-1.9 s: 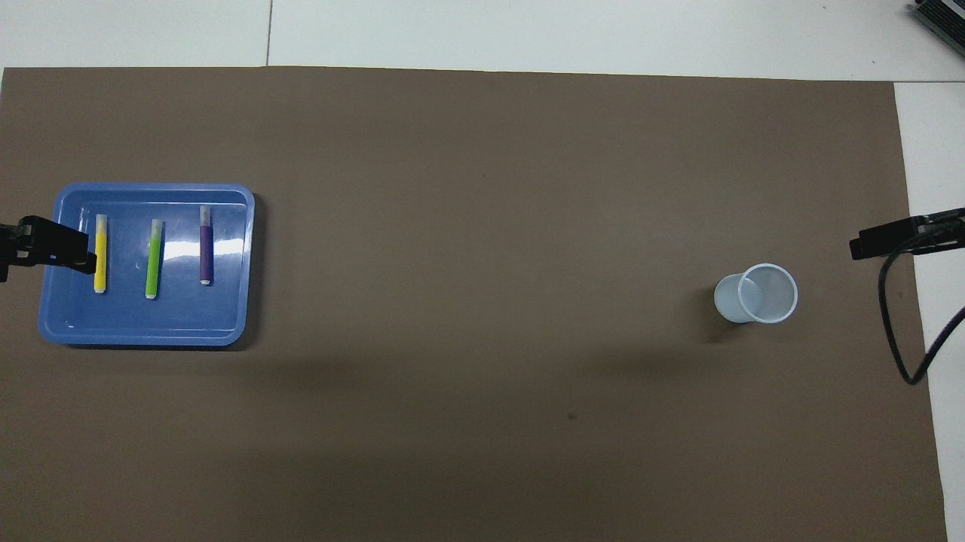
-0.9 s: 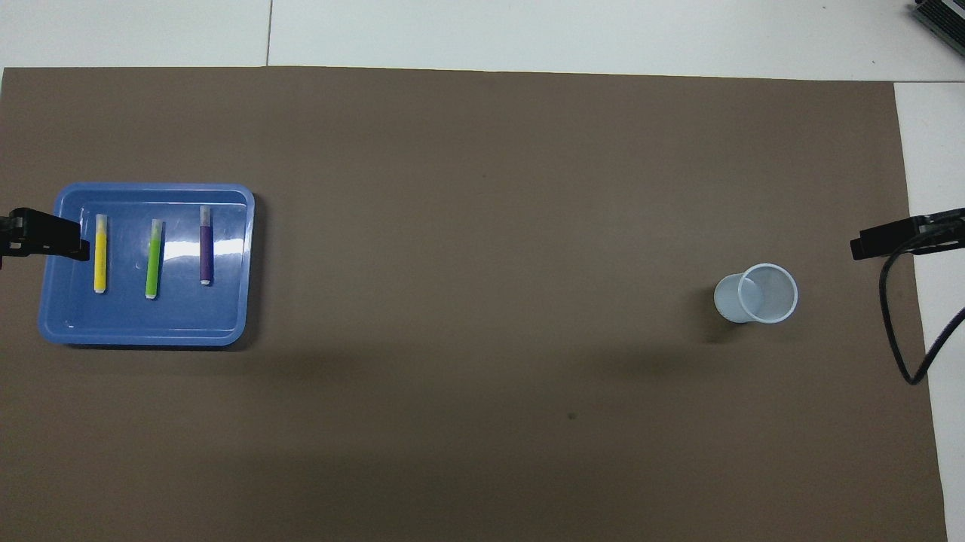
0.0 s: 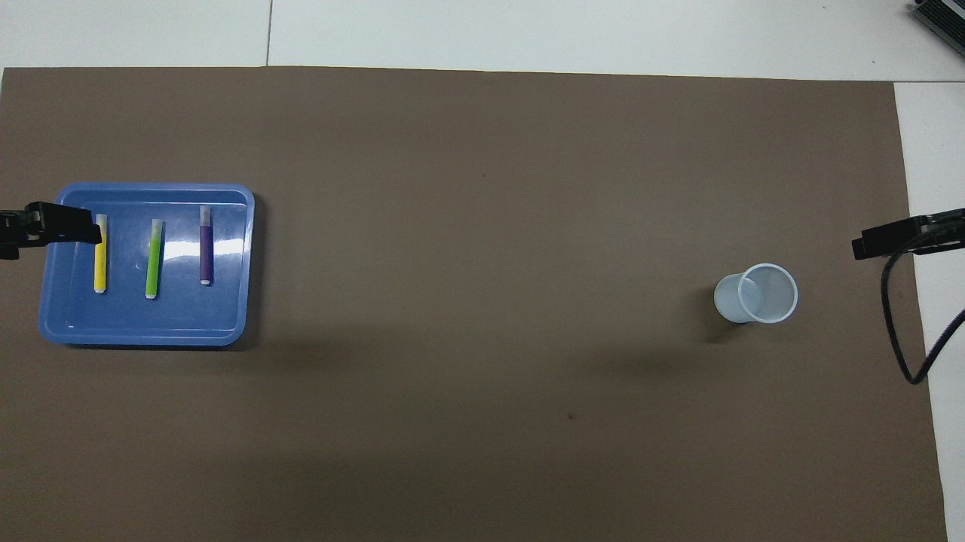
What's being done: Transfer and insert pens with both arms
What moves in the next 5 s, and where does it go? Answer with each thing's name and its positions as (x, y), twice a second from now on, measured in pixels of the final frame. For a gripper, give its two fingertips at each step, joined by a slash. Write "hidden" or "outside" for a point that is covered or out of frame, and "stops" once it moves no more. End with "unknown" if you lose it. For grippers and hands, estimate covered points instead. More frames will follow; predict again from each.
purple pen: (205, 245) (205, 245) (205, 245) (205, 245) (205, 246) (204, 248) (198, 245) (243, 255) (350, 287) (443, 298) (480, 286)
robot's left gripper: (92, 227)/(14, 243) (155, 215)/(88, 225) (192, 222)/(135, 231) (209, 230)/(156, 240) (220, 237)/(187, 245) (208, 241)/(199, 243) (198, 232)/(189, 237) (242, 243)/(235, 253) (365, 279)/(362, 291) (429, 297)/(428, 311) (465, 275)/(467, 289)
robot's right gripper: (938, 241)/(861, 249) (938, 241)/(861, 249) (941, 241)/(863, 249) (865, 245)/(791, 252) (777, 265)/(709, 267) (740, 276)/(674, 278) (729, 292)/(664, 294) (668, 285)/(610, 277) (596, 284)/(539, 274) (564, 276)/(507, 267) (530, 275)/(477, 264)

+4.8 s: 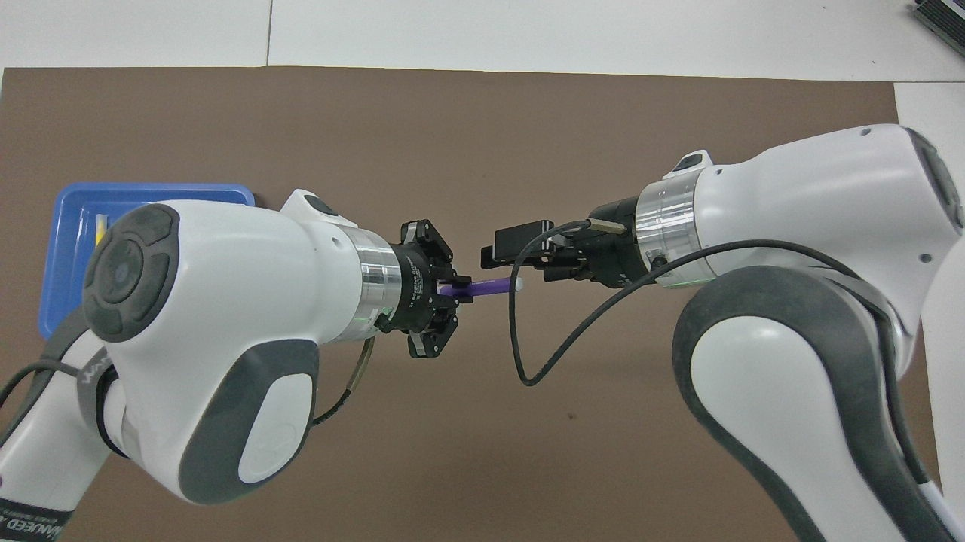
purple pen: (478, 288) (481, 284) (485, 281) (487, 280) (511, 284) (585, 284) (704, 279) (767, 284) (775, 292) stops
robot's left gripper: (462, 281)/(463, 295) (465, 272)/(467, 286) (467, 273)/(469, 287) (466, 269)/(469, 291) (407, 208)/(424, 284) (250, 145)/(284, 214) (152, 137)/(185, 209) (113, 182)/(112, 252) (107, 221)/(64, 266) (162, 221)/(106, 235) (184, 233)/(129, 236)
robot's right gripper: (545, 271)/(490, 259) (527, 274)/(479, 264) (502, 271)/(489, 269) (502, 272)/(489, 269) (517, 274)/(503, 272) (602, 274)/(587, 274) (721, 267)/(707, 269) (790, 272)/(777, 275) (794, 286)/(780, 289) (801, 283)/(788, 286) (790, 285)/(777, 288)

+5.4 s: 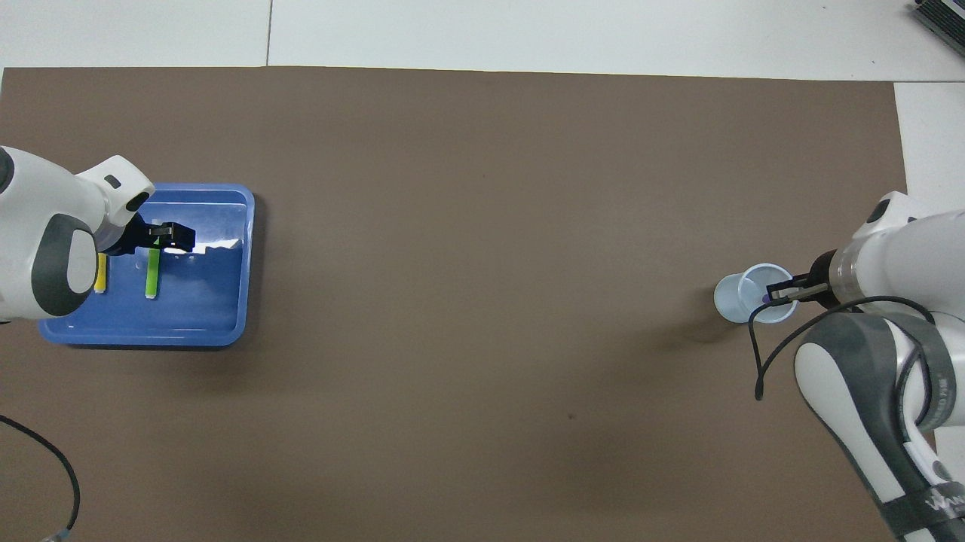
green pen: (154, 259) (154, 259) (156, 258) (156, 247) (169, 229) (199, 217) (249, 227) (375, 257) (450, 273) (459, 291) (465, 301)
robot's left gripper: (186, 247)/(132, 249) (175, 264)/(131, 268) (163, 265)/(153, 266) (165, 250)/(155, 252) (183, 229)/(175, 236) (217, 212)/(214, 223) (237, 221)/(236, 233) (379, 255)/(379, 267) (459, 268)/(460, 281) (458, 288)/(459, 302) (473, 295)/(474, 309)
robot's right gripper: (789, 289)/(777, 292) (790, 291)/(767, 296) (814, 285)/(754, 299) (809, 292)/(749, 303) (754, 294)/(699, 303) (695, 292)/(645, 298) (631, 286)/(583, 293) (569, 287)/(519, 291) (540, 290)/(487, 294) (540, 278)/(488, 278) (528, 275)/(485, 275)

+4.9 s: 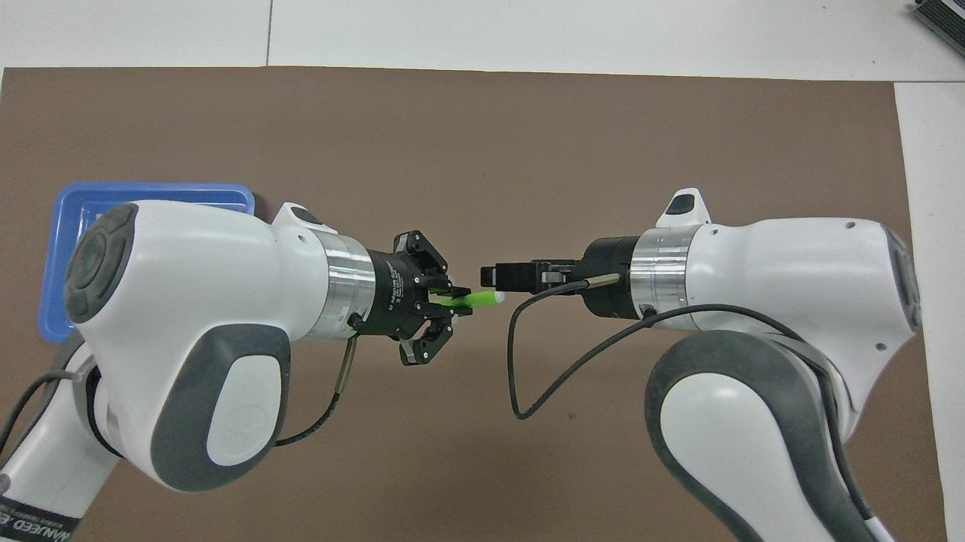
green pen: (461, 301) (477, 300) (479, 297) (480, 297) (480, 297) (495, 301) (538, 298) (686, 289) (774, 283) (793, 286) (790, 289)
robot's left gripper: (468, 295)/(469, 309) (479, 289)/(481, 303) (479, 286)/(481, 300) (477, 287)/(479, 301) (477, 287)/(479, 301) (458, 270)/(464, 310) (269, 179)/(297, 245) (171, 162)/(209, 224) (129, 167)/(152, 239) (86, 201)/(67, 266) (86, 240)/(32, 276)
robot's right gripper: (528, 276)/(485, 276) (524, 277)/(482, 277) (506, 280)/(483, 281) (497, 286)/(479, 287) (493, 286)/(481, 286) (520, 286)/(508, 288) (582, 284)/(569, 287) (692, 273)/(677, 277) (789, 262)/(774, 266) (808, 268)/(793, 272) (805, 274)/(792, 277)

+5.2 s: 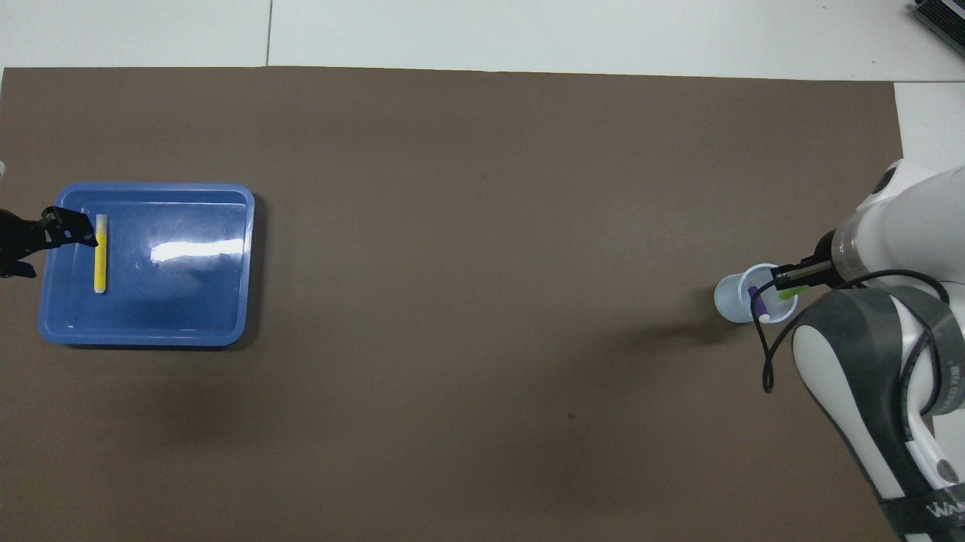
green pen: (789, 291) (779, 292) (774, 294) (767, 292) (759, 289) (752, 285) hidden hidden hidden hidden hidden
yellow pen: (101, 253) (101, 253) (101, 253) (108, 251) (116, 248) (117, 246) (148, 222) (256, 210) (346, 221) (419, 245) (485, 283)
robot's left gripper: (90, 237)/(31, 263) (120, 237)/(66, 252) (126, 236)/(73, 251) (133, 242)/(91, 254) (119, 244)/(110, 247) (120, 239)/(111, 243) (160, 212)/(154, 221) (252, 199)/(249, 211) (372, 218)/(372, 231) (414, 244)/(415, 258) (482, 280)/(483, 294)
robot's right gripper: (802, 275)/(789, 278) (787, 275)/(774, 278) (784, 280)/(771, 283) (802, 276)/(756, 285) (811, 278)/(747, 290) (784, 294)/(723, 299) (708, 297)/(653, 301) (642, 293)/(592, 294) (556, 298)/(500, 299) (542, 296)/(485, 296) (537, 294)/(481, 293)

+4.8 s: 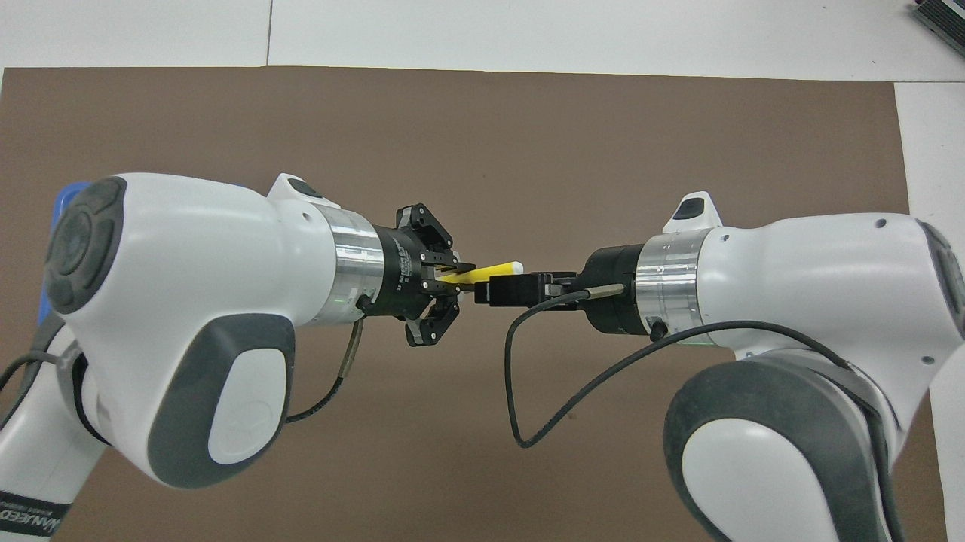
yellow pen: (477, 275) (491, 289) (496, 294) (496, 295) (501, 299) (573, 293) (674, 281) (772, 277) (804, 298) (806, 305) (794, 306)
robot's left gripper: (464, 267)/(465, 282) (483, 281)/(484, 295) (488, 287)/(489, 301) (486, 290)/(487, 305) (480, 281)/(482, 316) (349, 193)/(366, 270) (176, 169)/(185, 247) (104, 210)/(76, 278) (82, 257)/(15, 295) (97, 252)/(26, 275) (134, 248)/(60, 263)
robot's right gripper: (538, 294)/(481, 293) (528, 293)/(483, 293) (514, 293)/(490, 292) (505, 295)/(491, 295) (511, 298)/(497, 299) (575, 290)/(561, 292) (697, 271)/(681, 274) (789, 265)/(772, 269) (826, 292)/(810, 296) (822, 299)/(807, 302) (809, 297)/(796, 300)

